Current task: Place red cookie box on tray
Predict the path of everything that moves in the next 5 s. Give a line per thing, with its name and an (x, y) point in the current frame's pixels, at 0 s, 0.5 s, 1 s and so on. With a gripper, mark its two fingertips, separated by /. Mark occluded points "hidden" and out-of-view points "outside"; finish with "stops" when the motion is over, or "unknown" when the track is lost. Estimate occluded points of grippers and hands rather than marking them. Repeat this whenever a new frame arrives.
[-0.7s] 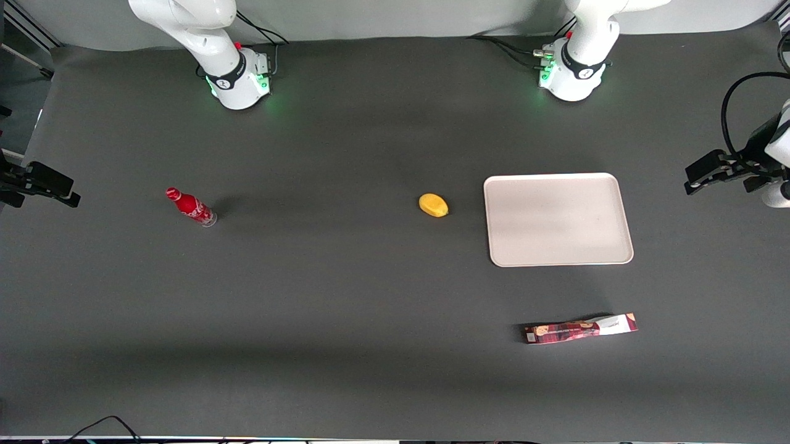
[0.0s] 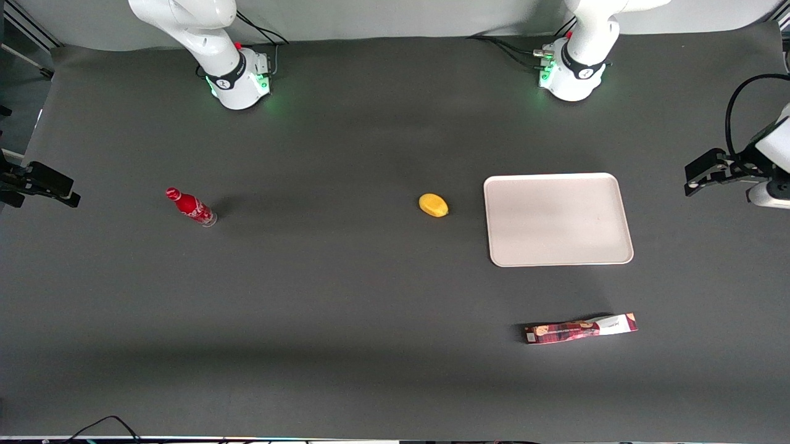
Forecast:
red cookie box: (580, 328) (580, 328) (580, 328) (580, 328) (580, 328) (580, 328) (580, 329) (594, 325) (618, 317) (677, 271) (688, 243)
gripper: (688, 192)/(746, 199) (684, 223)/(730, 257) (640, 275)/(666, 317) (612, 310)/(631, 350) (586, 312)/(602, 348) (572, 314)/(587, 349) (571, 325)/(576, 336) (578, 334)/(579, 337) (608, 322)/(611, 324) (670, 277)/(674, 278) (683, 248)/(687, 249)

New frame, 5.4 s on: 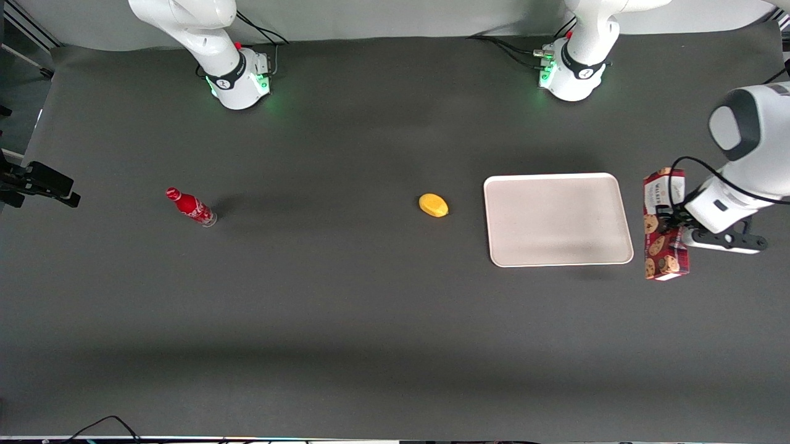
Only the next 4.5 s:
red cookie box: (665, 224) (635, 218) (624, 216) (616, 216) stops
gripper: (660, 230)/(663, 230) (631, 223)/(633, 223) (619, 221)/(621, 221) (614, 221)/(617, 220) (605, 223)/(623, 222) (613, 223)/(648, 221) (647, 234)/(688, 232) (694, 217)/(746, 217) (700, 203)/(758, 204) (697, 190)/(755, 192)

